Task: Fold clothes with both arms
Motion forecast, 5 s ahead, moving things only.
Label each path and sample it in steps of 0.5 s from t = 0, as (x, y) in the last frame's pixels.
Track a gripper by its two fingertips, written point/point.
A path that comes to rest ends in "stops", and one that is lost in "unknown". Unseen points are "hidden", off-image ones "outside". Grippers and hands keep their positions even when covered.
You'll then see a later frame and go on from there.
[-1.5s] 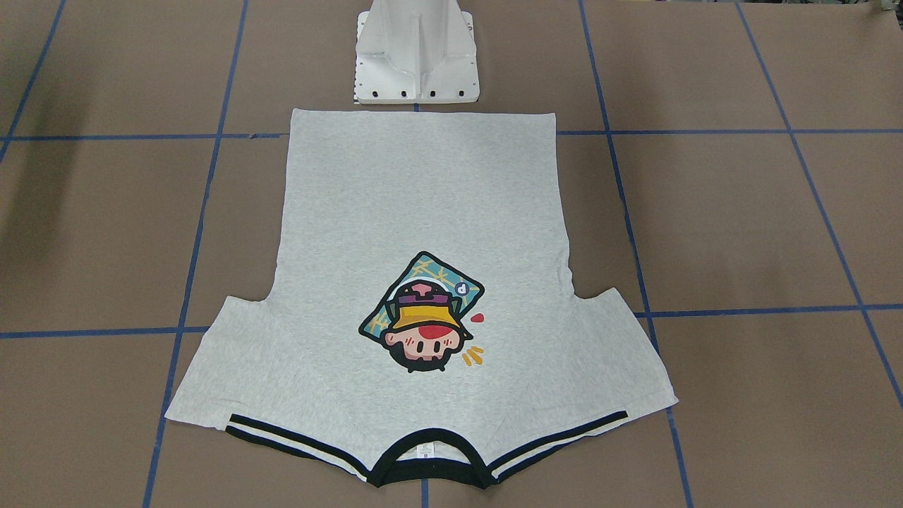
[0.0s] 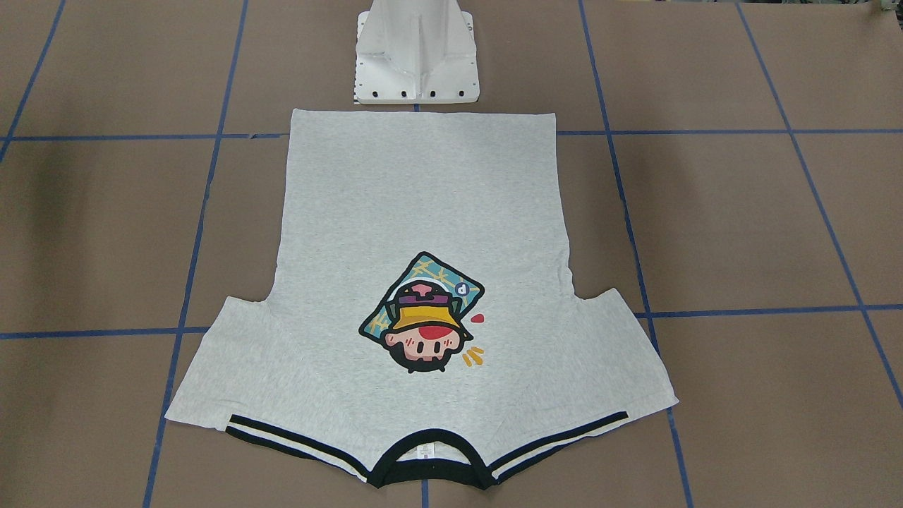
robot's right gripper: outside (93, 391)/(32, 395) (168, 427)/(111, 431) (208, 425)/(159, 425) (207, 425)/(162, 425) (198, 416)/(155, 416) (192, 415)/(160, 415) (188, 414)/(161, 414) (178, 414)/(176, 414) (195, 414)/(194, 414) (261, 426)/(260, 426)

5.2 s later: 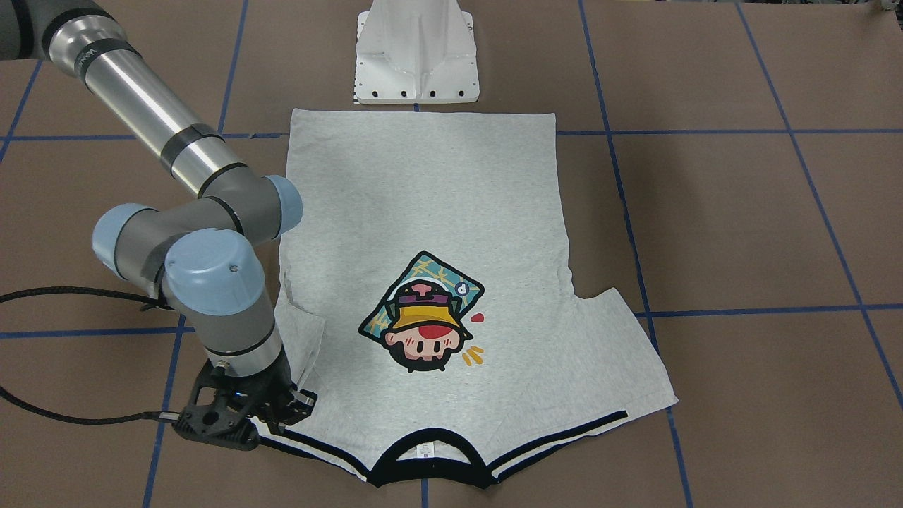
robot's left gripper: outside outside outside outside (902, 314)/(837, 287) (806, 355)/(752, 345) (732, 385)/(682, 383) (692, 389)/(648, 390) (677, 388)/(638, 389) (670, 390)/(642, 390) (670, 390)/(644, 390)
robot's right gripper: (290, 428)/(289, 428) (323, 423)/(321, 423) (342, 429)/(303, 422) (246, 439)/(171, 436) (39, 399)/outside outside outside outside stops

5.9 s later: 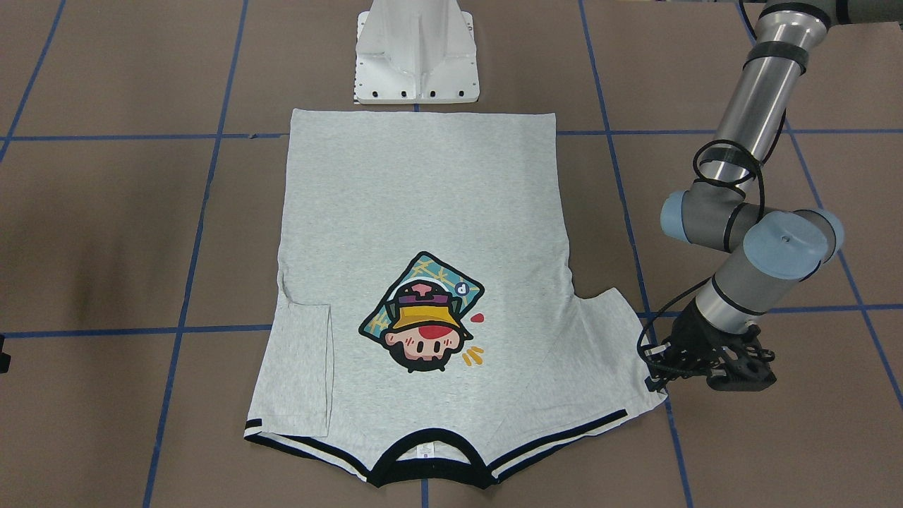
robot's left gripper: (649, 389)/(648, 389) (628, 383)/(627, 383) (555, 381)/(554, 381) (508, 392)/(504, 392) (522, 374)/(483, 378) (560, 309)/(508, 303) (590, 223)/(543, 209) (579, 166)/(537, 153) (571, 137)/(534, 128) (561, 121)/(527, 116) (556, 120)/(529, 117)
robot's right gripper: (7, 365)/outside (7, 365)/outside (8, 365)/outside (10, 365)/outside (12, 365)/outside (61, 348)/outside (164, 225)/(112, 225) (271, 129)/(227, 127) (302, 105)/(262, 103) stops

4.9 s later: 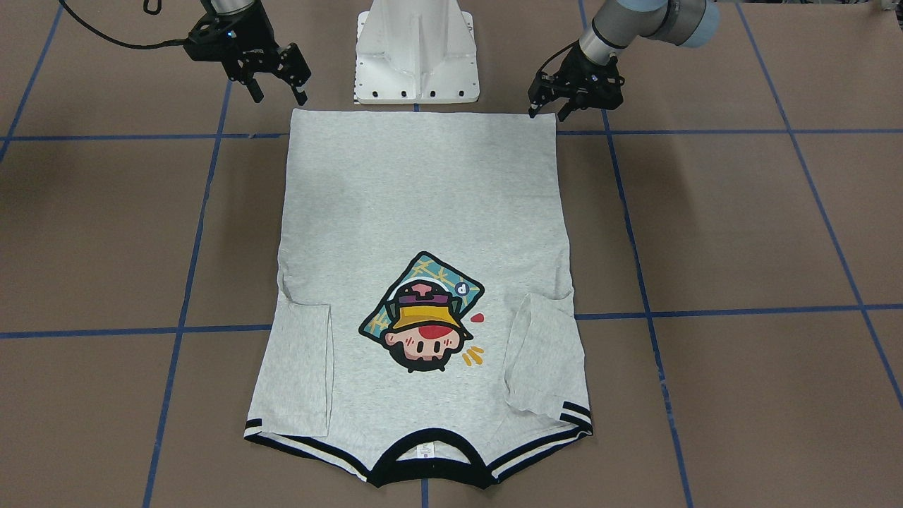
robot's left gripper: (556, 120)/(529, 116) (548, 121)/(534, 119) (550, 118)/(546, 118) (563, 117)/(546, 115) (559, 116)/(545, 115) (554, 116)/(541, 115) (550, 118)/(538, 117) (550, 119)/(541, 119) (543, 115)/(542, 115) (532, 98)/(531, 97) (530, 95)/(529, 95)

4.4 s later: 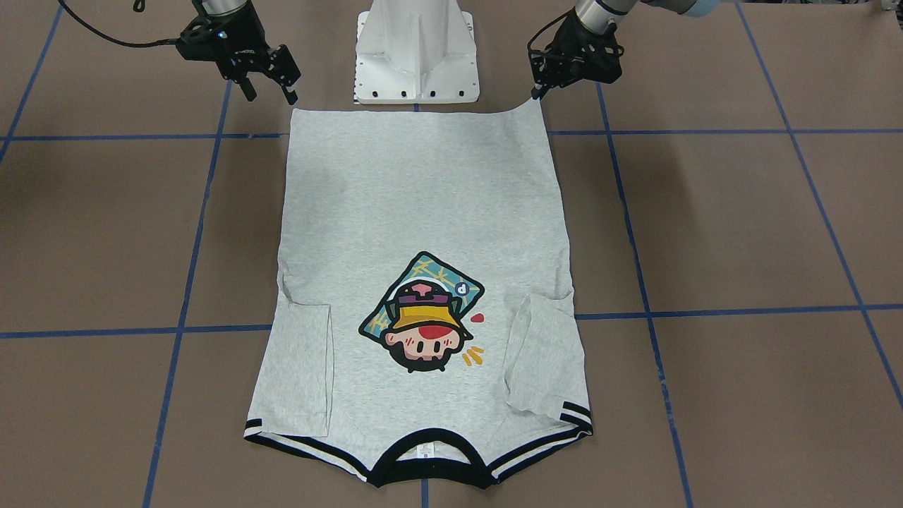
grey printed T-shirt: (422, 299) (422, 298) (422, 298) (422, 298) (422, 298) (422, 298) (422, 298) (422, 297) (422, 296) (422, 294) (417, 264)
robot's left gripper: (534, 99)/(533, 99) (531, 96)/(530, 96) (529, 92)/(528, 92) (528, 89)/(528, 89) (530, 89)/(529, 89) (531, 89)/(530, 89) (531, 89)/(530, 89) (530, 89)/(529, 89) (530, 89)/(529, 89) (528, 85)/(527, 84) (531, 35)/(530, 35)
robot's right gripper: (293, 104)/(255, 100) (291, 113)/(261, 110) (302, 109)/(277, 107) (304, 112)/(281, 111) (303, 112)/(284, 111) (301, 112)/(287, 112) (306, 112)/(293, 111) (309, 113)/(296, 112) (301, 115)/(291, 114) (299, 107)/(299, 107) (270, 49)/(270, 49)

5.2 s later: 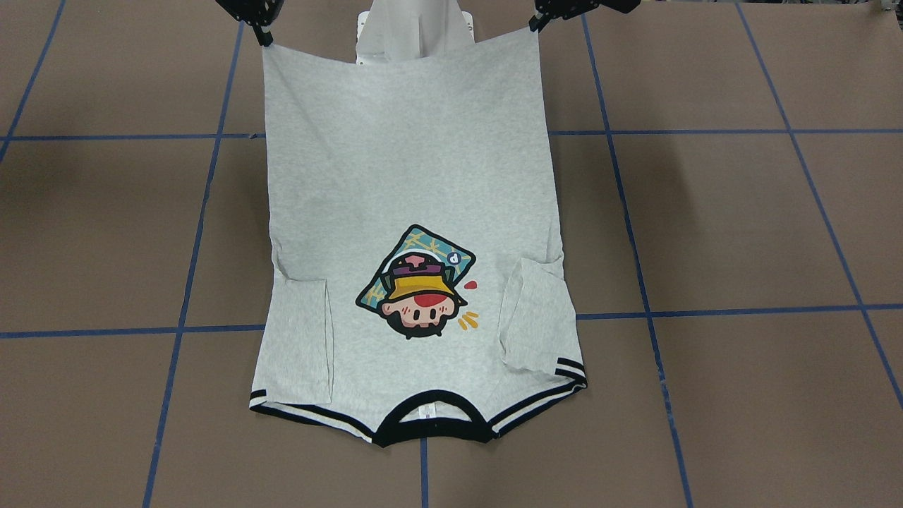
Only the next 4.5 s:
grey printed T-shirt: (415, 247) (416, 266) (416, 285) (418, 296) (419, 305) stops
robot's left gripper: (535, 11)/(534, 10) (525, 87)/(524, 87) (571, 195)/(570, 195) (579, 250)/(578, 250) (581, 311)/(579, 311) (584, 341)/(583, 341) (582, 345)/(580, 345) (591, 342)/(566, 340) (609, 300)/(559, 286) (581, 245)/(540, 232)
robot's right gripper: (254, 24)/(253, 24) (253, 61)/(252, 61) (232, 163)/(232, 163) (240, 264)/(239, 264) (244, 333)/(243, 333) (248, 362)/(248, 362) (260, 356)/(259, 356) (255, 367)/(226, 361) (234, 371)/(173, 365) (232, 371)/(170, 365)

